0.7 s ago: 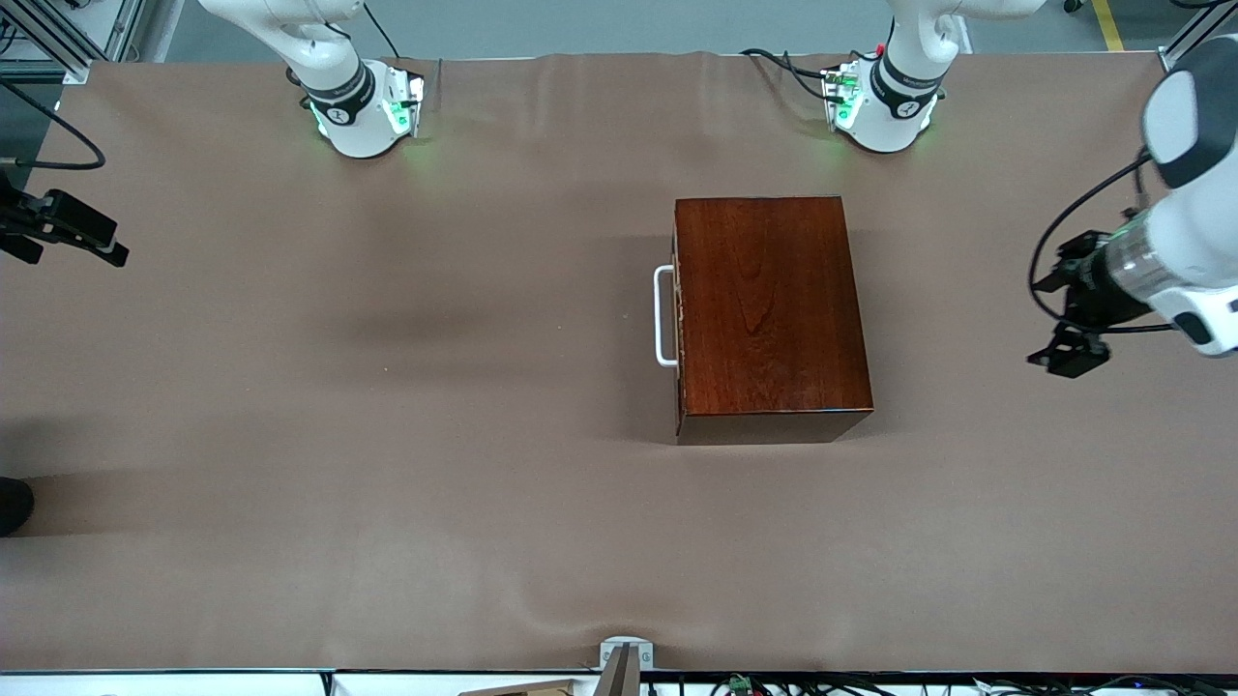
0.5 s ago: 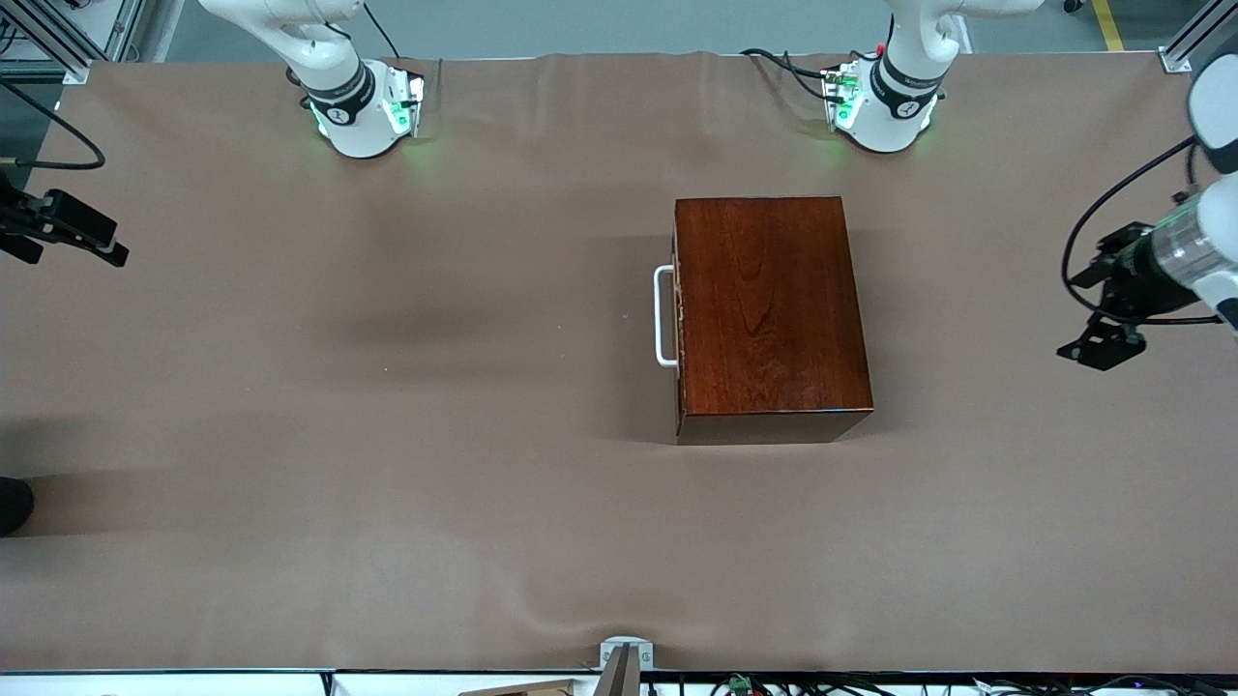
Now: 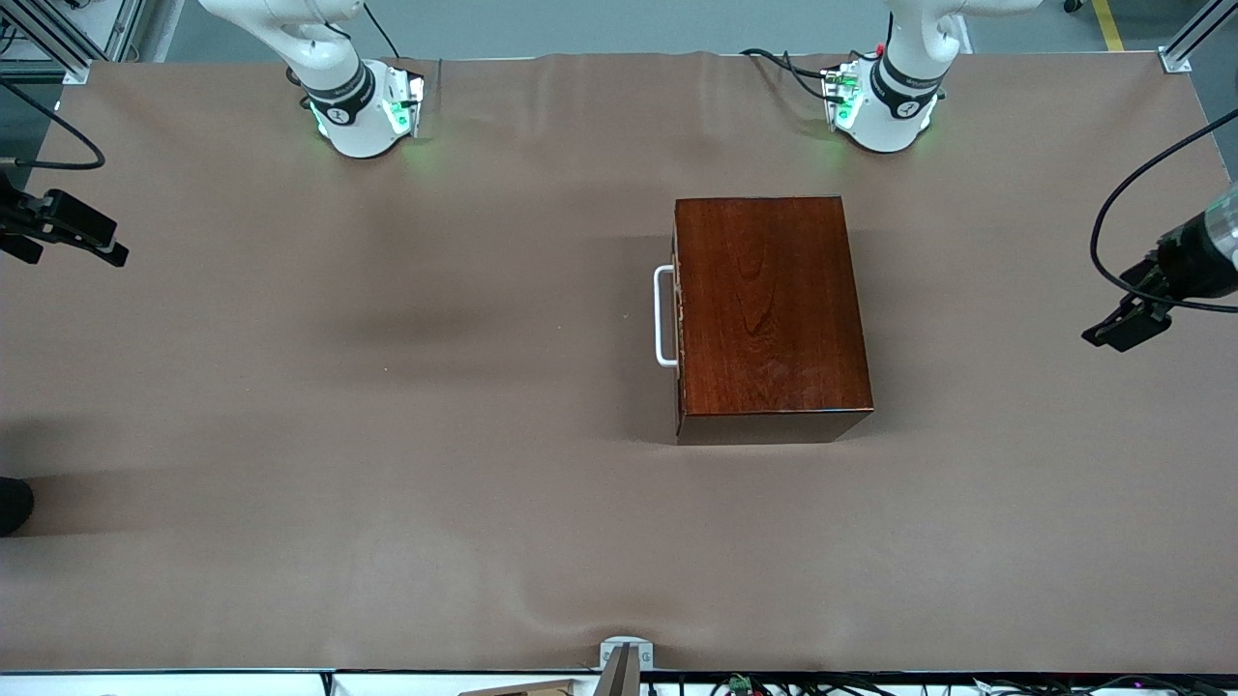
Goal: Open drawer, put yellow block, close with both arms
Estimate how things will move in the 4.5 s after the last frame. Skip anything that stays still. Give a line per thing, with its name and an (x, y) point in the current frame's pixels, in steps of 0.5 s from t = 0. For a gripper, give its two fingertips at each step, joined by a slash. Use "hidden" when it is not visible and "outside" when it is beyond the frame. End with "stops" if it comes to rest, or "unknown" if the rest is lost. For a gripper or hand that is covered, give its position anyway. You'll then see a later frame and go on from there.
robot's left gripper: (1092, 339)/(1125, 284) (1066, 319)/(1119, 277) (1056, 277)/(1129, 259) (1046, 254)/(1127, 256) (1064, 246)/(1149, 247) (1046, 251)/(1129, 254) stops

